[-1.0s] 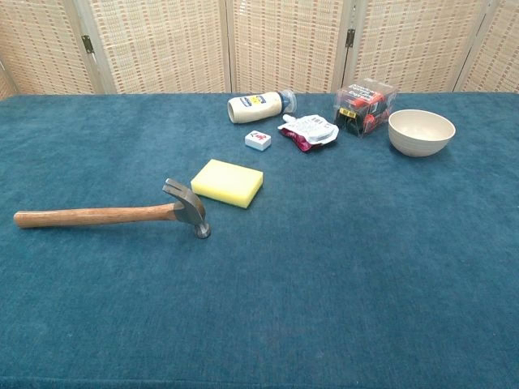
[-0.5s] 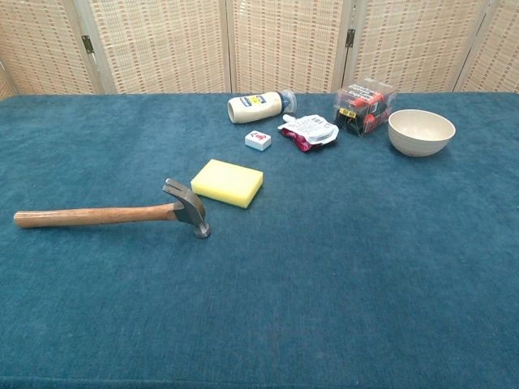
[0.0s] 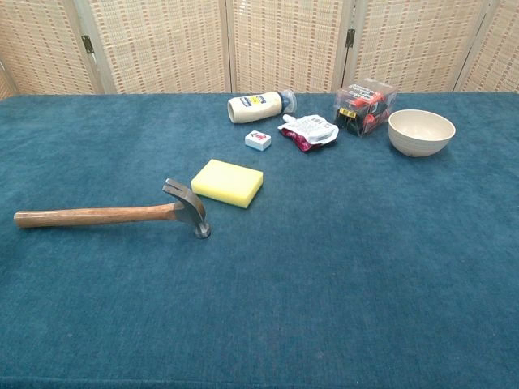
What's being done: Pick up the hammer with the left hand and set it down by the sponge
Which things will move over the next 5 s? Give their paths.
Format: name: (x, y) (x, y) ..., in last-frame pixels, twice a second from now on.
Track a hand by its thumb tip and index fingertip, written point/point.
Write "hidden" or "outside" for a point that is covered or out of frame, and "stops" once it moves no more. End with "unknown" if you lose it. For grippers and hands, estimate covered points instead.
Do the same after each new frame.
claw hammer with wooden handle: (123, 213) (123, 213) (123, 213) (123, 213) (123, 213) (123, 212) (121, 197) (128, 159) (142, 136) (146, 150) (149, 143)
left robot hand: outside (50, 218)/(86, 165) (89, 231)/(120, 180) (111, 234)/(139, 191) (125, 228)/(146, 207) (126, 220)/(139, 210) (129, 205)/(142, 196) (139, 168)/(154, 159) (151, 145)/(164, 140) (155, 160)/(163, 161) (158, 153)/(163, 158)

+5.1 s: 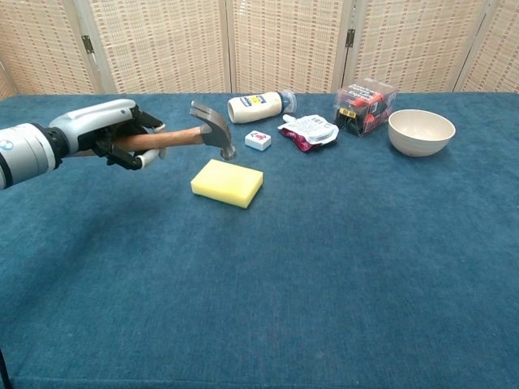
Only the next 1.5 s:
claw hammer with wooden handle: (149, 141) (160, 169) (142, 170) (137, 196)
left robot hand: (158, 151)/(163, 156) (170, 178)/(174, 183) (150, 181)/(156, 185) (133, 203)/(158, 168)

